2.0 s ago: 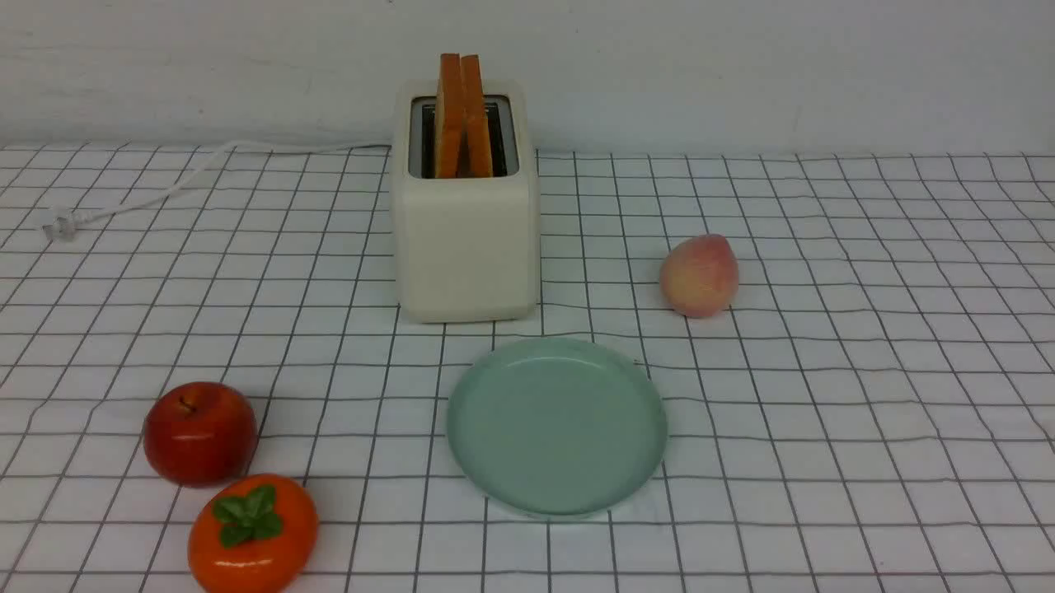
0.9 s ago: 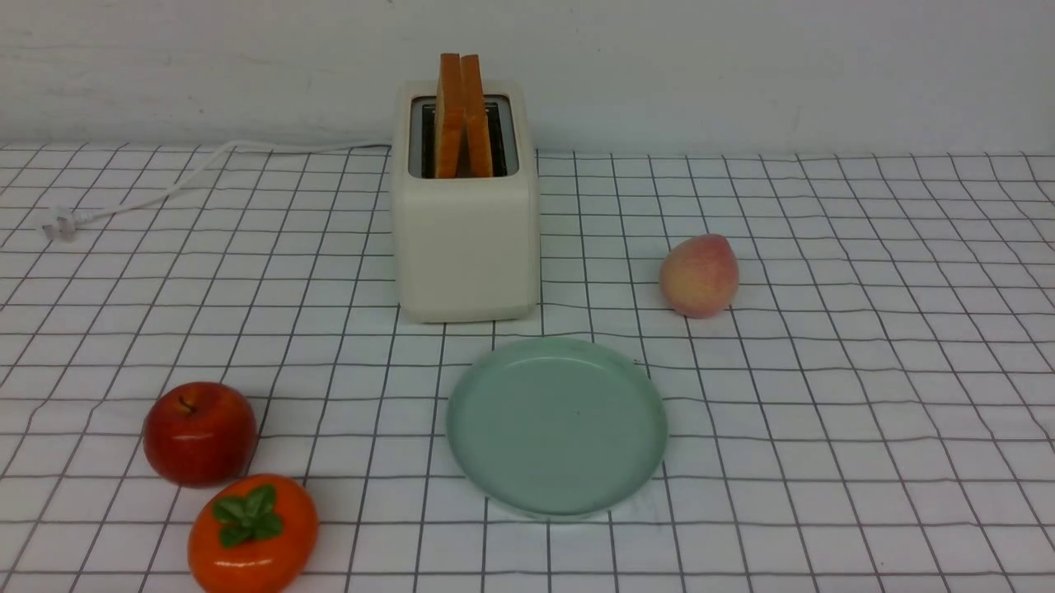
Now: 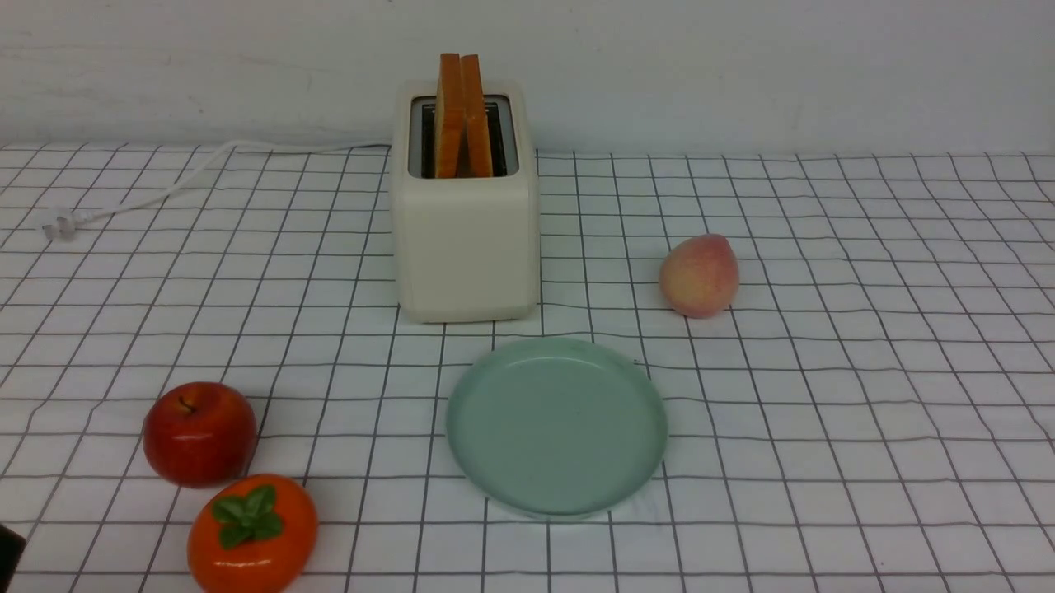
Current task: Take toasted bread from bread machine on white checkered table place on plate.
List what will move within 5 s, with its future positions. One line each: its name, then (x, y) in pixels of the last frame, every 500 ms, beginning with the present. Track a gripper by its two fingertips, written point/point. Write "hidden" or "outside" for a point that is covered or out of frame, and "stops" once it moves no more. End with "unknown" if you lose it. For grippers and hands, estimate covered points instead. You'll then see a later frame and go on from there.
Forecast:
robot's left gripper: outside/(3, 546) outside outside (258, 87)/(258, 87) (399, 119)/(434, 125) (425, 127)/(469, 135) (415, 109)/(447, 116) (425, 143)/(455, 149) (425, 147)/(462, 155) (434, 131)/(472, 139) (432, 103)/(455, 107)

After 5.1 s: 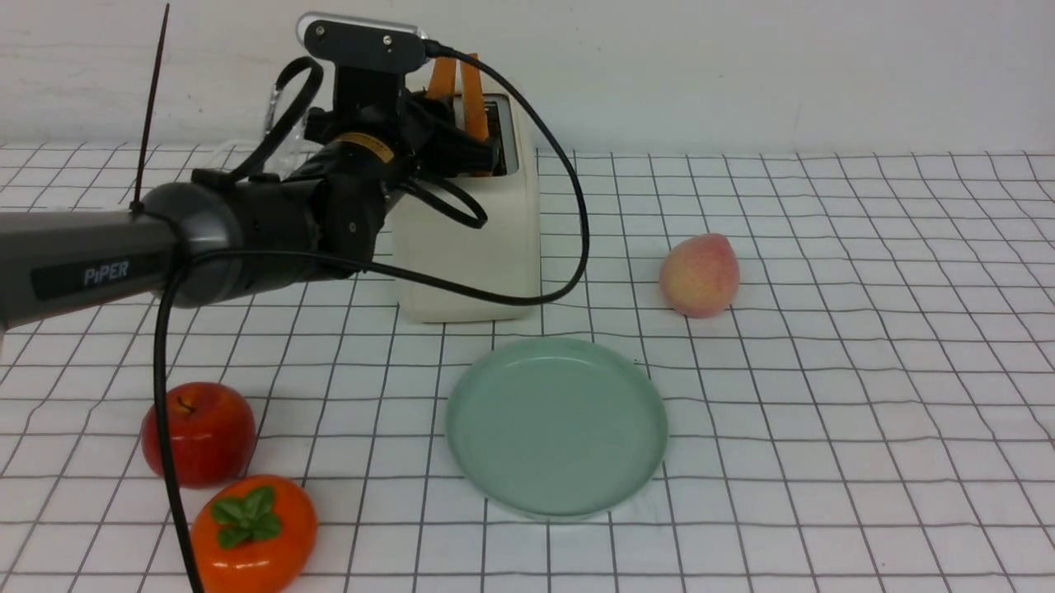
toast slice: (440, 129) (410, 53) (442, 89) (575, 313) (579, 398) (565, 417) (554, 428) stops
robot's left gripper: (436, 103)/(451, 105) (414, 25)/(426, 26) outside (548, 287)/(558, 285) (553, 340)/(562, 338) (504, 340)/(569, 330) (454, 149)/(508, 153) (250, 192)/(250, 192) (143, 288)/(143, 288) (145, 290)/(145, 290) (150, 297)/(150, 297)
robot's right gripper: outside outside outside outside outside outside outside (846, 292)/(848, 291) (517, 156)/(530, 152) (444, 128)/(514, 112) (483, 118)/(511, 112)

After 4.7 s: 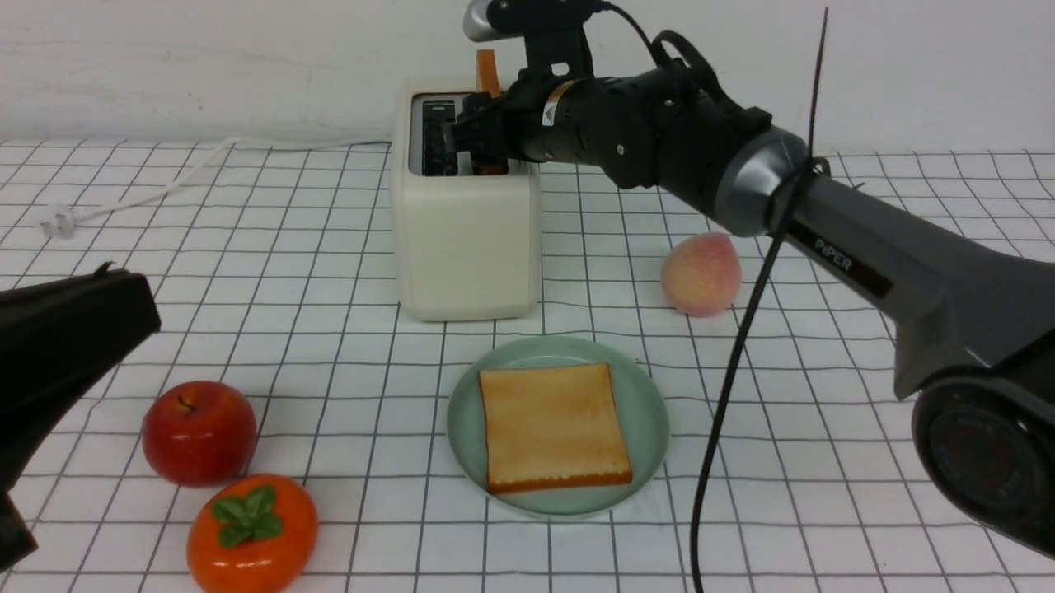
toast slice: (490, 125) (491, 125) (498, 107) (542, 30) (559, 364) (546, 390) (534, 415) (543, 438) stops
robot's left gripper: (149, 296)/(149, 296) (150, 297)/(150, 297) (147, 292)/(147, 292) (149, 296)/(149, 296) (173, 341)/(173, 341) (182, 362)/(182, 362) (223, 501)/(223, 501) (190, 383)/(191, 384) (25, 472)/(25, 472) (74, 544)/(74, 544) (82, 553)/(82, 553)
robot's right gripper: (464, 125)/(518, 115) (488, 118)/(511, 113) (499, 92)/(515, 90) outside (570, 302)/(585, 299) (538, 358)/(551, 360) (549, 356)/(589, 368) (855, 283)/(886, 279) outside outside outside

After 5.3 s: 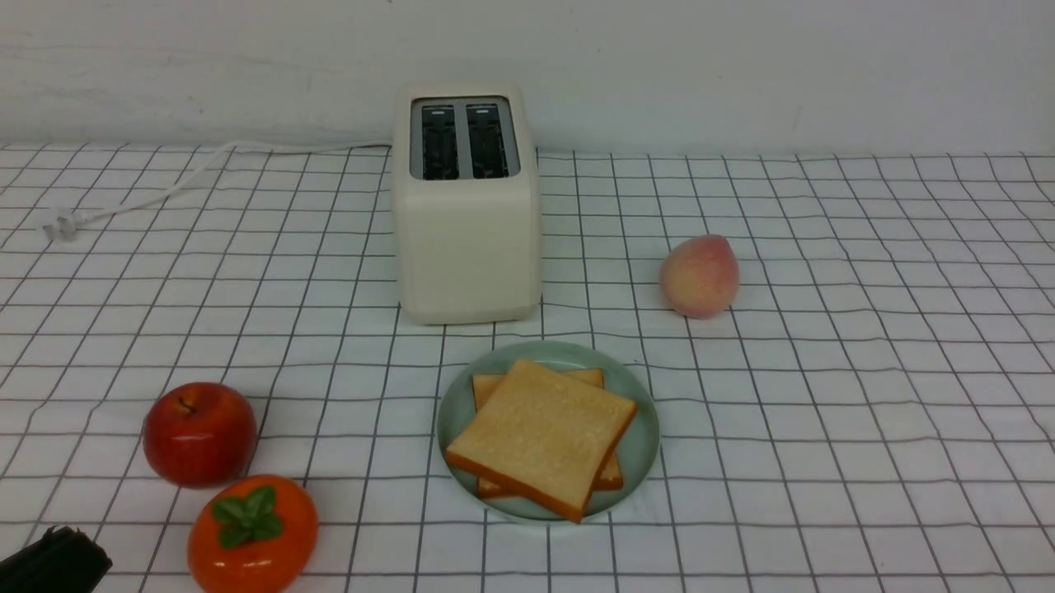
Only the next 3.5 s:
robot's left gripper: (82, 553)/(82, 553) (83, 554)/(83, 554) (83, 554)/(84, 555) (88, 559)/(90, 560) outside outside stops

